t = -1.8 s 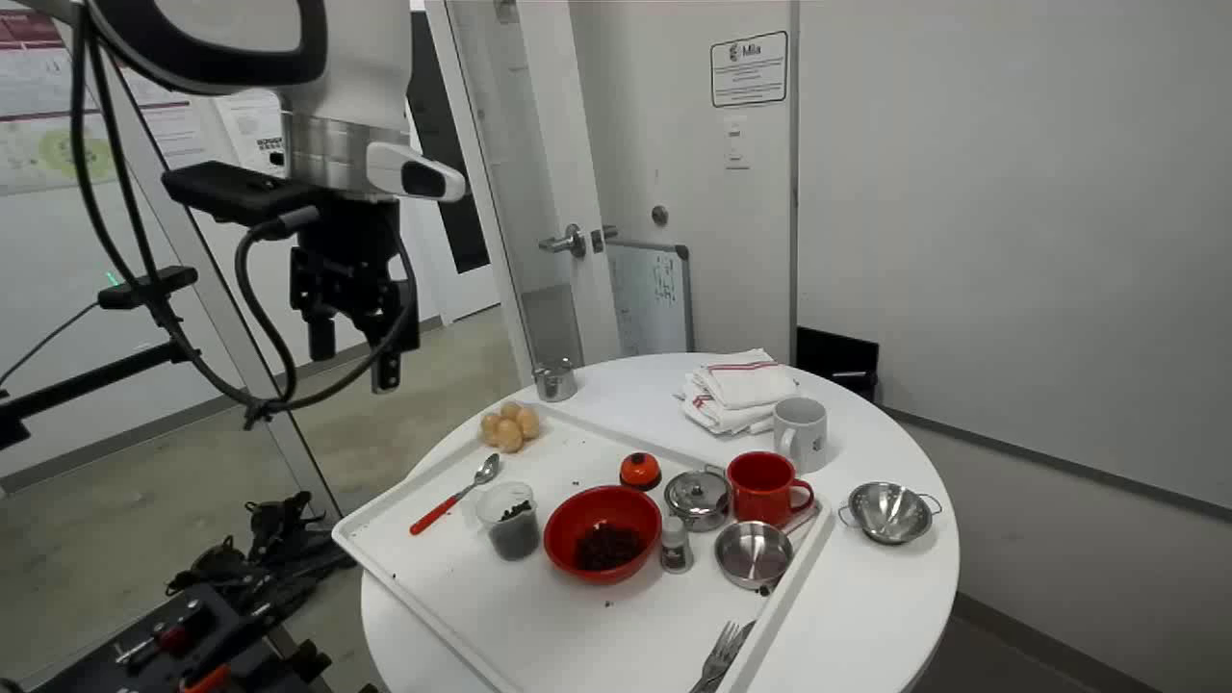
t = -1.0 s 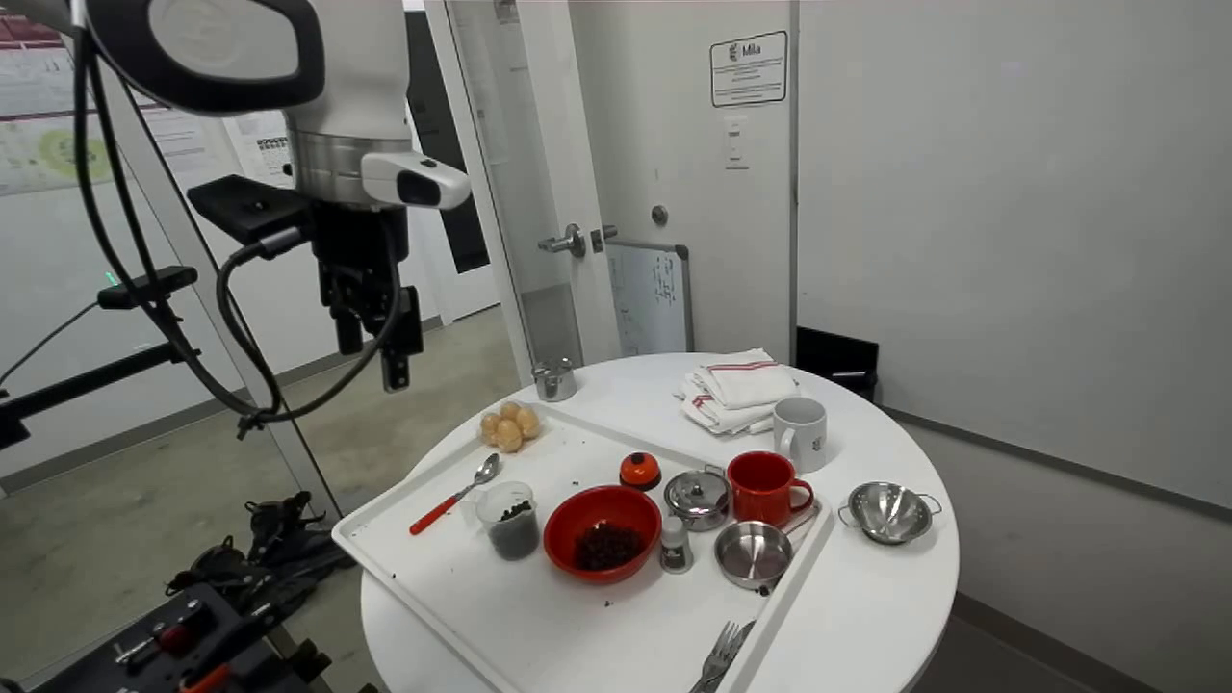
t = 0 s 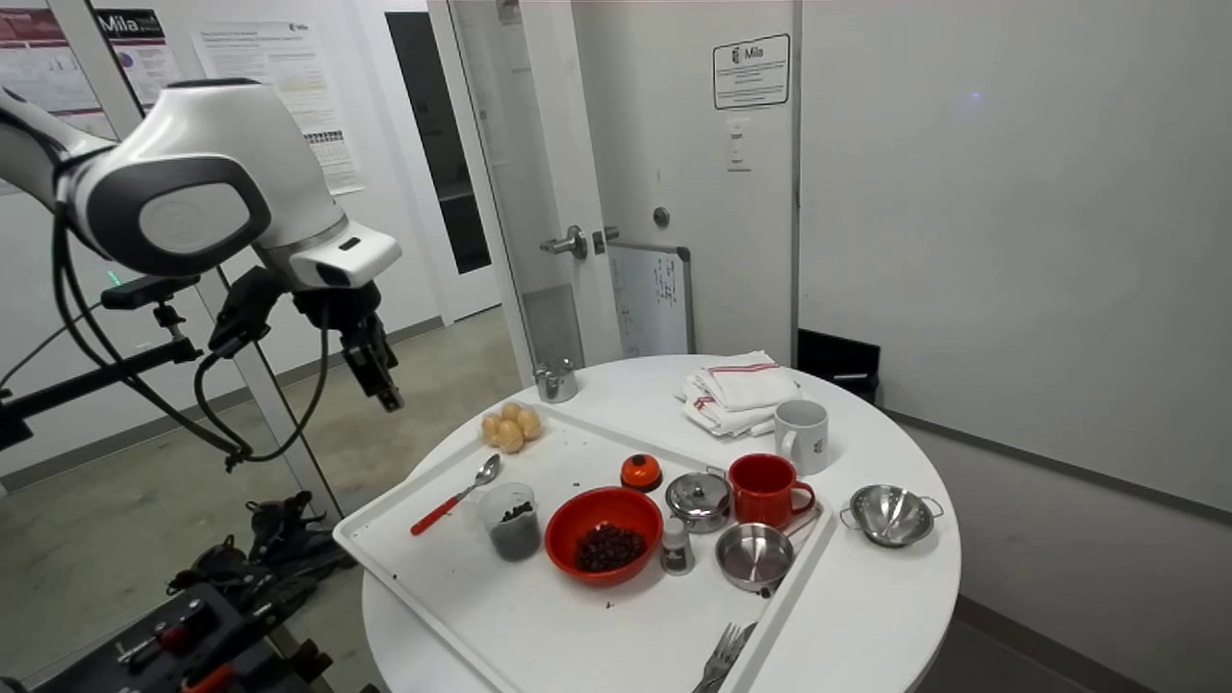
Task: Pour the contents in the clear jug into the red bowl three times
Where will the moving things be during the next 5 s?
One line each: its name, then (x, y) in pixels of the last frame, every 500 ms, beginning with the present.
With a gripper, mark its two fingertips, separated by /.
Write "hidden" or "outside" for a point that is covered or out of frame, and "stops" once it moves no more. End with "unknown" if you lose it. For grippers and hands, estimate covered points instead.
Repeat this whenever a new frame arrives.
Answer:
gripper: (398, 405)/(392, 367) (412, 424)/(426, 381) (404, 455)/(441, 410) (424, 463)/(458, 421) (438, 480)/(466, 440) (439, 493)/(465, 453) (443, 509)/(467, 468) (455, 512)/(467, 489) (461, 504)/(463, 500) (455, 511)/(467, 485) (450, 508)/(469, 467)

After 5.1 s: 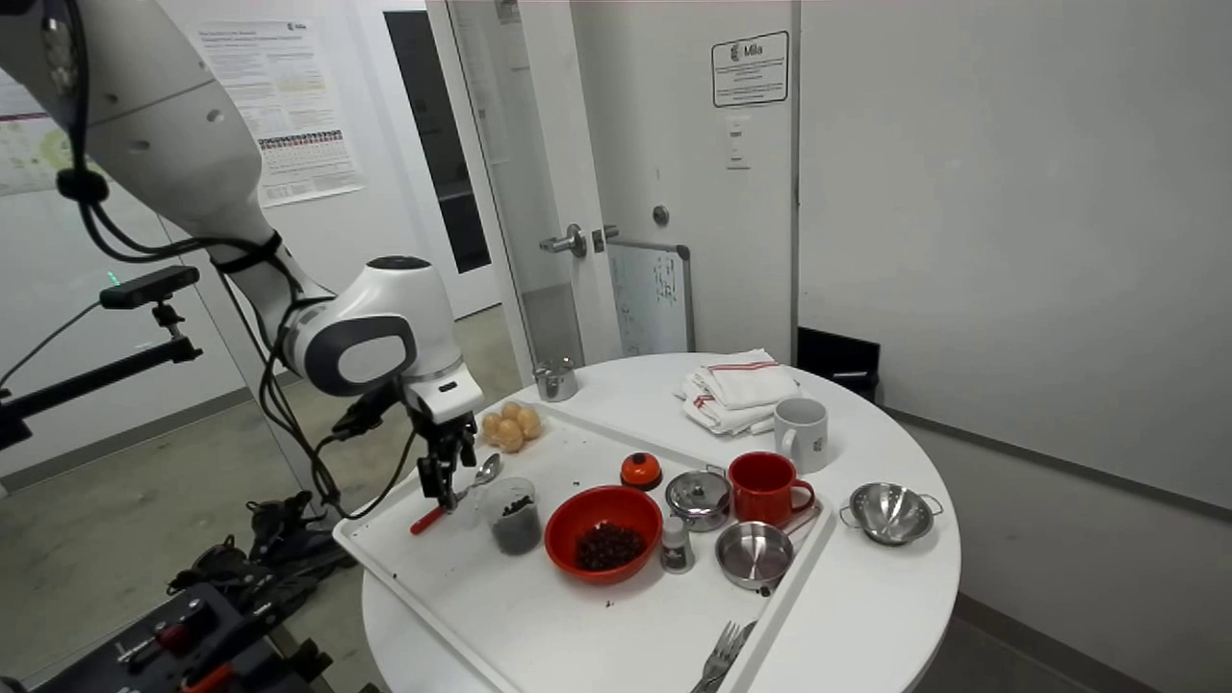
clear plastic jug with dark contents: (510, 516) (510, 516) (508, 518) (508, 518) (508, 518) (508, 518) (506, 518) (512, 489) (513, 459) (512, 447) (519, 464)
gripper: (451, 506)/(470, 466) (461, 502)/(470, 480) (466, 493)/(467, 491) (462, 506)/(474, 481) (464, 520)/(493, 481) (462, 512)/(484, 486) (467, 503)/(476, 492) (473, 480)/(482, 469) (476, 436)/(485, 426) (481, 423)/(491, 413) (481, 435)/(493, 427)

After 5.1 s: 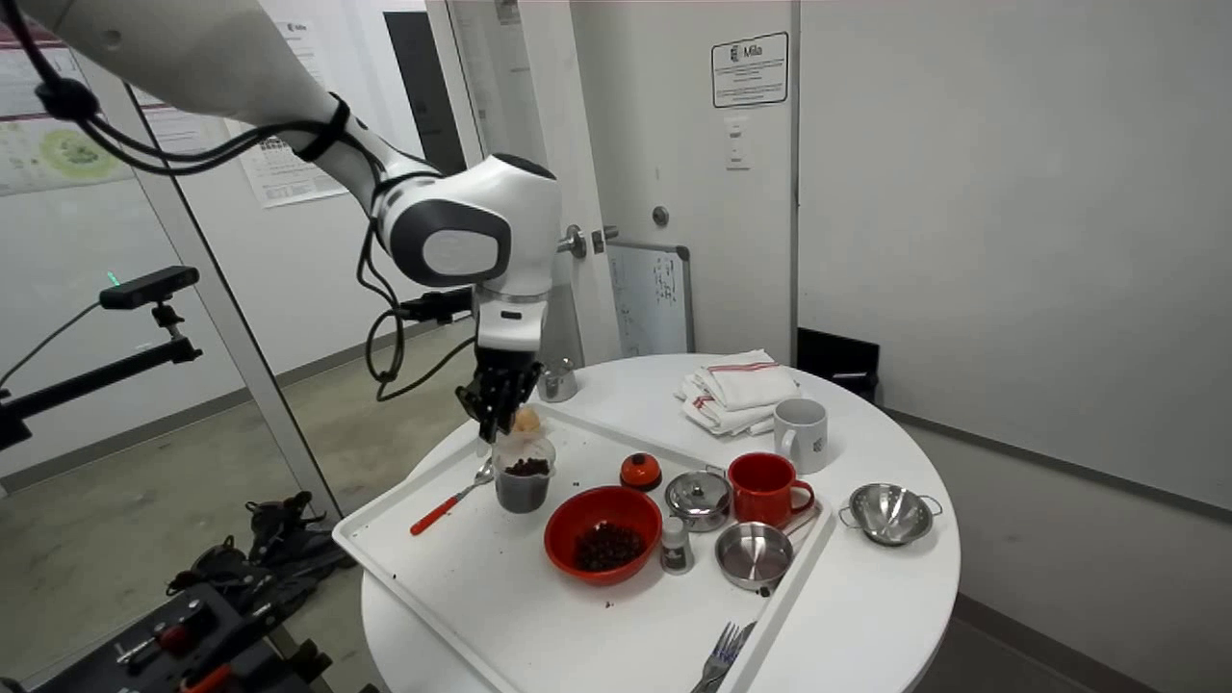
clear plastic jug with dark contents: (522, 472) (527, 464) (527, 450) (527, 436) (526, 422) (520, 410) (514, 397) (514, 390) (525, 397) (532, 418) (542, 426)
gripper: (491, 441)/(504, 433) (508, 433)/(523, 429) (511, 409)/(525, 404) (500, 405)/(515, 401) (520, 387)/(536, 384) (520, 374)/(535, 369) (505, 363)/(521, 357) (499, 355)/(515, 348) (514, 367)/(529, 361) (518, 388)/(532, 384) (520, 392)/(534, 387)

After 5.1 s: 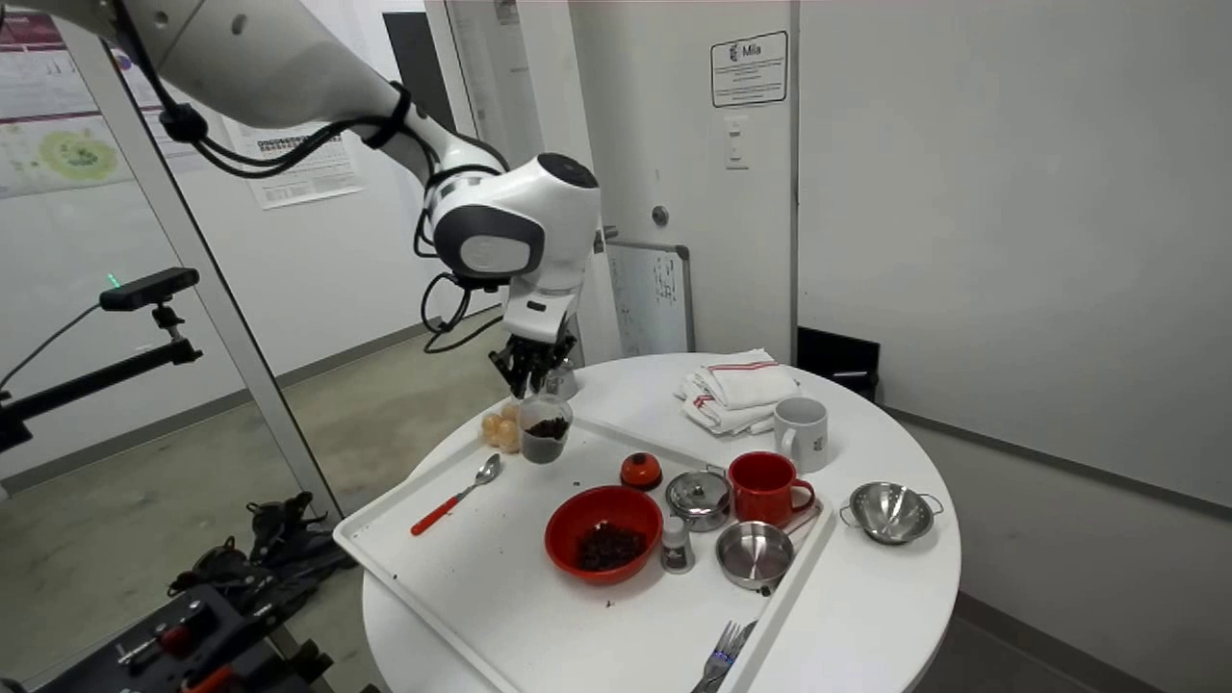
clear plastic jug with dark contents: (545, 427) (534, 476) (508, 516) (488, 529) stops
gripper: (519, 397)/(533, 392) (510, 446)/(524, 439) (483, 485)/(498, 478) (461, 504)/(495, 489) (459, 491)/(512, 467) (499, 450)/(553, 424) (497, 461)/(551, 435) (469, 471)/(524, 445) (456, 495)/(511, 470) (465, 505)/(499, 491) (474, 502)/(490, 496)

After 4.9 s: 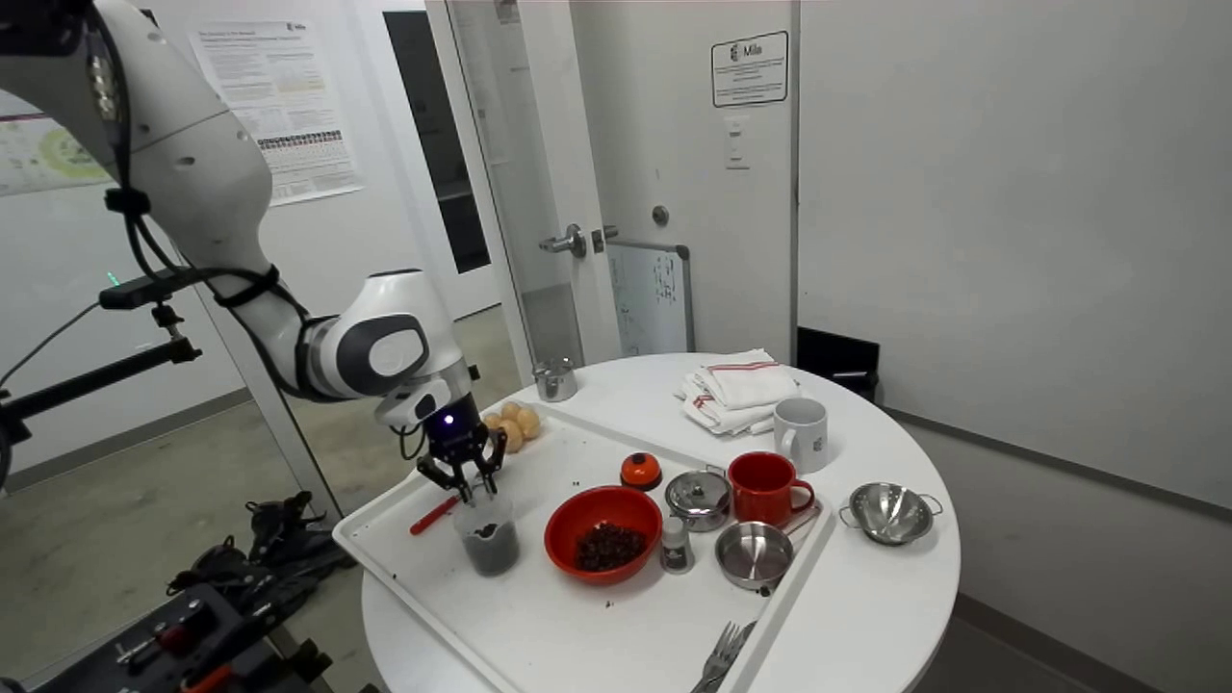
clear plastic jug with dark contents: (487, 533) (492, 524) (526, 476) (542, 441) (563, 426) (570, 417) (567, 405) (563, 400) (559, 404) (559, 414) (566, 425)
gripper: (475, 502)/(491, 495) (477, 495)/(493, 488) (515, 444)/(530, 437) (524, 408)/(539, 402) (547, 397)/(563, 391) (550, 386)/(566, 381) (550, 370)/(566, 365) (547, 361)/(564, 357) (535, 359)/(552, 356) (532, 362)/(550, 359) (543, 390)/(559, 386)

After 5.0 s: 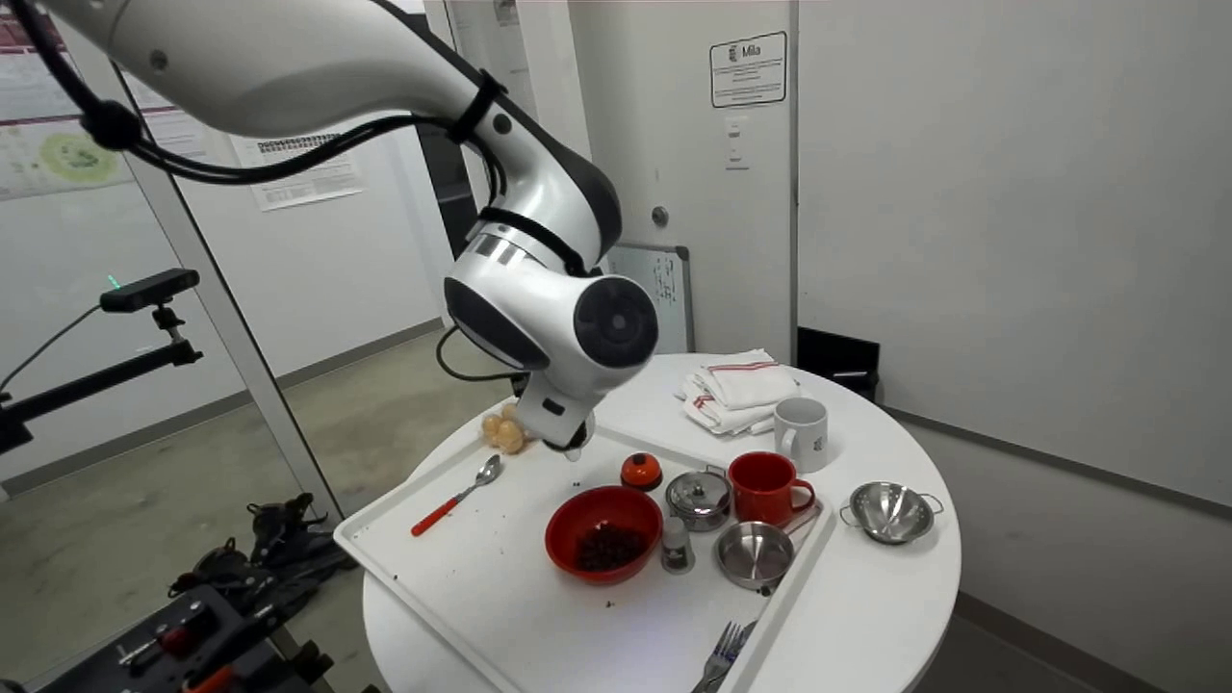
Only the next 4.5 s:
clear plastic jug with dark contents: (566, 425) (537, 441) (514, 477) (529, 512) stops
gripper: (543, 390)/(559, 386) (512, 413)/(526, 406) (490, 453)/(503, 444) (503, 490)/(515, 480) (494, 497)/(516, 480) (485, 483)/(532, 451) (503, 461)/(554, 430) (477, 474)/(526, 445) (465, 493)/(514, 466) (489, 504)/(522, 486)

